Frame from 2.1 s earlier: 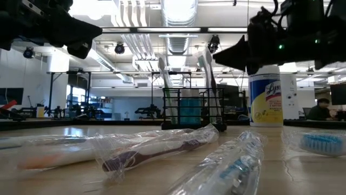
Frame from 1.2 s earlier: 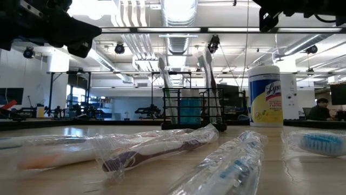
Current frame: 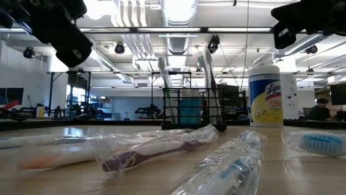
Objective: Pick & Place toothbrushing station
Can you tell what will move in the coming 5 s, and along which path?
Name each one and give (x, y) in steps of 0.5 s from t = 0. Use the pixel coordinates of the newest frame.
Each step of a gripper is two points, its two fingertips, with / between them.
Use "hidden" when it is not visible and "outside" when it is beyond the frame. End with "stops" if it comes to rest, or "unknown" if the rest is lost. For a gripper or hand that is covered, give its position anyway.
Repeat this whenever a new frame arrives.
wrapped blue and white toothbrush: (34, 142) (34, 142) (34, 142) (34, 142) (70, 101) (107, 60) (138, 27) (149, 25) (161, 24) (171, 23) (176, 27)
robot's left gripper: (92, 42)/(91, 41) (66, 39)/(64, 32) (10, 115)/outside outside outside (88, 47)/(86, 47) (146, 29)/(146, 29) (164, 25)/(164, 24) (170, 25)/(170, 25) (173, 24)/(173, 24) (174, 26)/(174, 25)
robot's right gripper: (272, 11)/(272, 11) (274, 10)/(274, 10) (278, 9)/(278, 9) (279, 19)/(279, 19) (279, 19)/(279, 19) (258, 12)/(255, 15) outside (212, 1)/(205, 5) (206, 1)/(201, 4) (203, 4)/(201, 6) (201, 10)/(201, 10)

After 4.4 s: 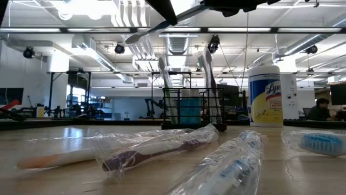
wrapped blue and white toothbrush: (170, 22) (175, 26) (181, 30) hidden hidden hidden hidden hidden hidden hidden hidden
robot's left gripper: (172, 24)/(172, 24) (173, 26)/(173, 26) (163, 16)/(162, 13) outside outside outside outside outside outside outside outside
robot's right gripper: (204, 3)/(201, 5) (200, 8)/(200, 8) (209, 12)/(209, 12) (236, 7)/(236, 7) outside outside outside outside outside outside outside

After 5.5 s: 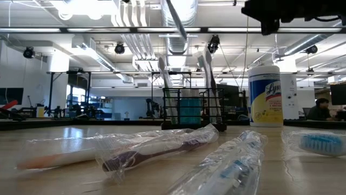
wrapped blue and white toothbrush: (171, 8) (170, 36) (168, 64) (169, 85) (170, 88) (172, 88) (174, 88) stops
robot's left gripper: outside (171, 32)/(172, 32) (172, 53)/(173, 53) (174, 78)/(175, 79) (176, 83)/(177, 83) (174, 70)/(181, 69) (152, 22)/(153, 12) (112, 27)/(112, 26) (91, 24)/(90, 24) (76, 16)/(76, 15) (77, 15)/(76, 14)
robot's right gripper: (244, 5)/(241, 9) (251, 36)/(250, 37) (254, 35)/(251, 37) (253, 35)/(252, 37) (253, 36)/(251, 38) (253, 36)/(251, 38) (253, 36)/(251, 38) (252, 28)/(250, 31) outside outside (270, 19)/(268, 22)

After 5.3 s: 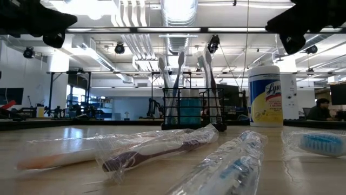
wrapped toothbrush with blue bristles: (330, 144) (330, 144) (330, 144) (330, 144) (330, 144) (328, 131) (314, 77) (298, 14) (291, 16) (284, 18) (271, 14)
robot's left gripper: (77, 24)/(76, 23) (77, 30)/(76, 29) (77, 30)/(76, 29) (76, 31)/(76, 31) (77, 34)/(77, 33) (78, 35)/(77, 35) (78, 35)/(77, 35) (78, 36)/(77, 35) (81, 35)/(81, 35) stops
robot's right gripper: (267, 24)/(265, 28) (285, 51)/(285, 52) (324, 42)/(315, 56) outside outside outside (305, 70)/(304, 70) outside outside outside (287, 2)/(287, 2)

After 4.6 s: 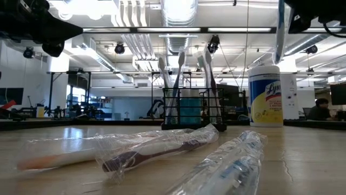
wrapped toothbrush with blue bristles: (282, 19) (267, 12) (252, 13) (238, 28) (224, 42) (213, 58) (208, 80) (208, 91) stops
robot's left gripper: (83, 37)/(82, 36) (83, 37)/(83, 37) (84, 39)/(84, 39) (84, 39)/(84, 39) (84, 39)/(84, 39) (84, 40)/(84, 39) (85, 45)/(85, 45) stops
robot's right gripper: outside outside outside (221, 14)/(221, 14) (222, 33)/(222, 33) (213, 44)/(213, 44) (207, 66)/(207, 66) (205, 84)/(205, 84) (206, 78)/(207, 78) (210, 65)/(212, 67) (240, 45)/(240, 46)

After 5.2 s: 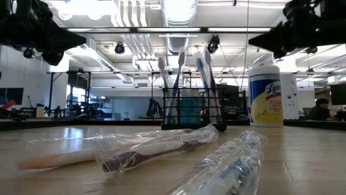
wrapped orange and white toothbrush: (101, 151) (101, 151) (101, 151) (101, 151) (101, 151) (103, 150) (109, 133) (118, 85) (109, 25) (84, 31) (74, 36)
robot's left gripper: (85, 46)/(85, 45) (92, 48)/(92, 48) (121, 47)/(121, 46) (166, 47)/(168, 36) (162, 108)/(179, 98) (163, 130)/(177, 134) (152, 145)/(161, 150) (161, 81)/(161, 81) outside (92, 14)/(91, 13) (80, 23)/(79, 22)
robot's right gripper: (248, 42)/(248, 42) (262, 29)/(262, 29) (263, 32)/(263, 32) (262, 40)/(262, 40) (262, 44)/(262, 44) (262, 44)/(262, 44) (262, 49)/(262, 49) (261, 55)/(261, 55) (261, 55)/(261, 55) stops

